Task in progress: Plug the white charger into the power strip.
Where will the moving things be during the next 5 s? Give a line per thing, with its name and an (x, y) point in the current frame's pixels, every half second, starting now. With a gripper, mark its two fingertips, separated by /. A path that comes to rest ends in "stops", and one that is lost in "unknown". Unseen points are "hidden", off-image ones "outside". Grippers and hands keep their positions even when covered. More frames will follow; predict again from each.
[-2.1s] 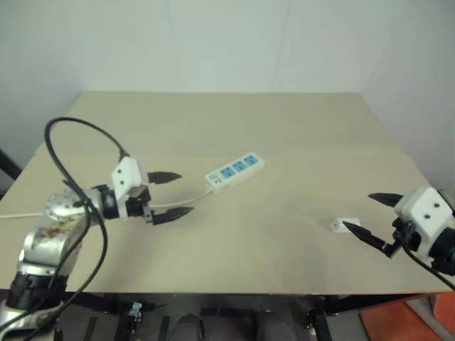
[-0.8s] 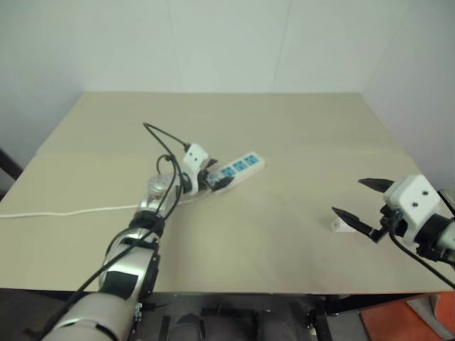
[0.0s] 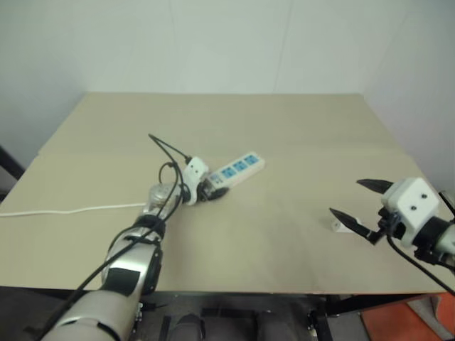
white power strip with blue sockets: (235, 172) (250, 214) (250, 227) (250, 227) (254, 231) (257, 234) stops
left gripper: (213, 173)/(230, 188) (225, 204)/(231, 230) (227, 212)/(230, 242) (226, 213)/(229, 242) (229, 216)/(232, 243) (231, 217)/(234, 244) stops
right gripper: (356, 181)/(329, 208) (357, 186)/(330, 212) (353, 185)/(326, 211) (353, 186)/(327, 212) (352, 183)/(326, 211) (350, 183)/(326, 211) (347, 193)/(331, 223) (344, 203)/(336, 234) (343, 214)/(341, 244) (344, 217)/(341, 243) (340, 218)/(338, 242)

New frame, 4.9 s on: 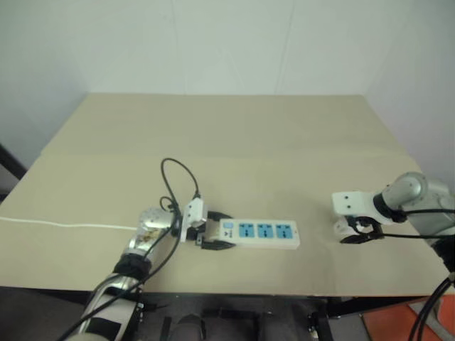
white charger: (348, 227) (345, 228) (321, 193) (275, 195) (249, 207) (240, 215) (239, 215) (247, 218) stops
right gripper: (341, 217)/(339, 242) (337, 224)/(336, 239) (312, 187)/(308, 200) (268, 185)/(262, 197) (243, 197)/(237, 208) (233, 206)/(227, 217) (232, 206)/(227, 217) (242, 209)/(237, 221) stops

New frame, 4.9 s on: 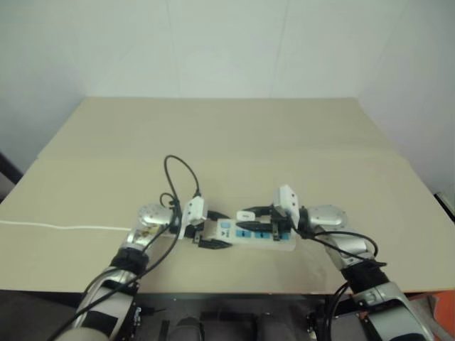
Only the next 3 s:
left gripper: (230, 218)/(232, 245) (230, 218)/(232, 245) (230, 219)/(232, 246) (230, 218)/(232, 247) (212, 208)/(214, 239) (193, 198)/(196, 230) (180, 190)/(184, 224)
right gripper: (240, 211)/(235, 224) (240, 211)/(235, 224) (240, 211)/(236, 237) (260, 213)/(255, 239) (304, 213)/(294, 241) (348, 213)/(334, 244) (381, 212)/(364, 245)

